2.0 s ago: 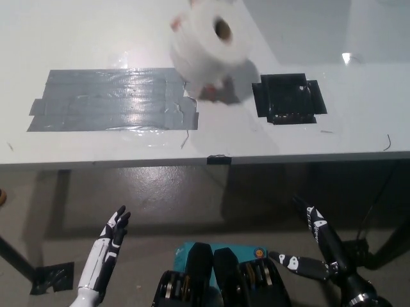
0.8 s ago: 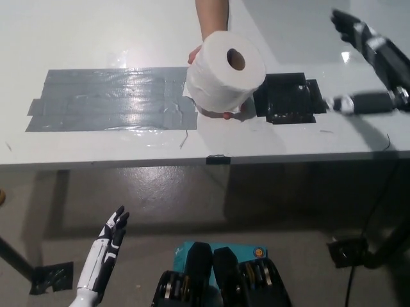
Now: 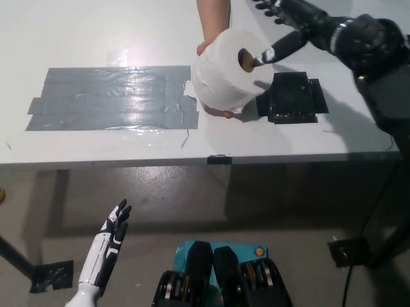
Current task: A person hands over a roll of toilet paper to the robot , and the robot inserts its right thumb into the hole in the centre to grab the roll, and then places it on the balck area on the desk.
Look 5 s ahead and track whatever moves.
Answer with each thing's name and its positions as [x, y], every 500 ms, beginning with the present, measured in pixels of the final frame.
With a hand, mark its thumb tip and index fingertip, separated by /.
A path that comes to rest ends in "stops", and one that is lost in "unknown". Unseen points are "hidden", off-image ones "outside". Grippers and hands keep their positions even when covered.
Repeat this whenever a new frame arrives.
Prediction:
white toilet paper roll: [233, 70] [233, 70] [232, 70] [233, 70] [233, 70] [236, 69] [235, 70] [236, 71] [238, 68] [236, 59] [234, 56]
left robot hand: [125, 224]/[125, 200] [126, 222]/[126, 199] [127, 222]/[127, 198] [127, 223]/[127, 199] [127, 223]/[127, 200] [127, 222]/[127, 199] [129, 221]/[129, 198] [131, 224]/[132, 197] [133, 223]/[134, 194] [136, 224]/[137, 194] [138, 223]/[138, 191]
right robot hand: [250, 64]/[252, 0] [239, 74]/[240, 10] [247, 65]/[247, 0] [241, 58]/[253, 0] [241, 62]/[247, 0] [246, 65]/[249, 0] [242, 66]/[240, 10] [242, 66]/[238, 14] [244, 63]/[239, 8] [241, 49]/[243, 0] [238, 47]/[235, 0]
human hand: [199, 52]/[227, 116] [201, 52]/[228, 116] [199, 51]/[227, 115] [200, 51]/[228, 115] [199, 50]/[228, 115] [202, 49]/[232, 114] [201, 52]/[232, 115] [203, 52]/[233, 115] [204, 49]/[233, 112] [202, 42]/[234, 111] [201, 39]/[233, 106]

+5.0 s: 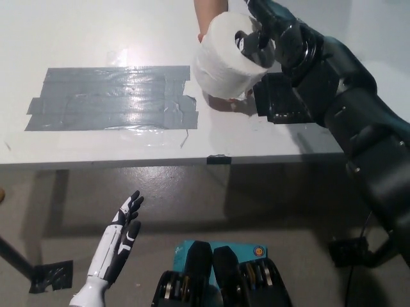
white toilet paper roll: [234, 56] [234, 63] [239, 72] [239, 70] [242, 67] [260, 49] [283, 32] [325, 44] [331, 72] [316, 59] [293, 77]
left robot hand: [138, 223]/[138, 191] [138, 216]/[139, 184] [139, 214]/[140, 182] [142, 205]/[143, 172] [143, 204]/[143, 171] [143, 201]/[143, 169] stops
right robot hand: [238, 47]/[235, 0] [238, 59]/[240, 20] [252, 72]/[260, 42] [252, 74]/[265, 54] [253, 80]/[271, 71] [270, 67]/[284, 62] [297, 48]/[308, 48] [340, 59]/[352, 57] [347, 80]/[362, 72] [334, 64]/[356, 45] [334, 49]/[328, 31]
human hand: [201, 39]/[233, 106] [208, 46]/[203, 97] [222, 39]/[203, 96] [226, 36]/[199, 89] [220, 39]/[200, 87] [221, 51]/[219, 88] outside outside outside outside outside

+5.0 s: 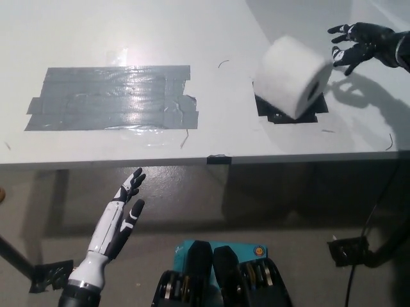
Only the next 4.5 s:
white toilet paper roll: [293, 77] [278, 91] [275, 95] stops
left robot hand: [141, 201]/[141, 168] [141, 201]/[141, 168] [140, 200]/[140, 168] [142, 198]/[140, 168] [145, 184]/[144, 155] [148, 164]/[147, 134] [150, 152]/[150, 121] [147, 174]/[146, 143] [141, 202]/[141, 173] [140, 209]/[140, 181]
right robot hand: [334, 49]/[328, 31] [332, 64]/[323, 52] [332, 29]/[331, 0] outside [331, 86]/[340, 28] [300, 140]/[311, 61] [282, 180]/[305, 95] [283, 207]/[316, 137] [284, 231]/[315, 174] [281, 237]/[313, 183]

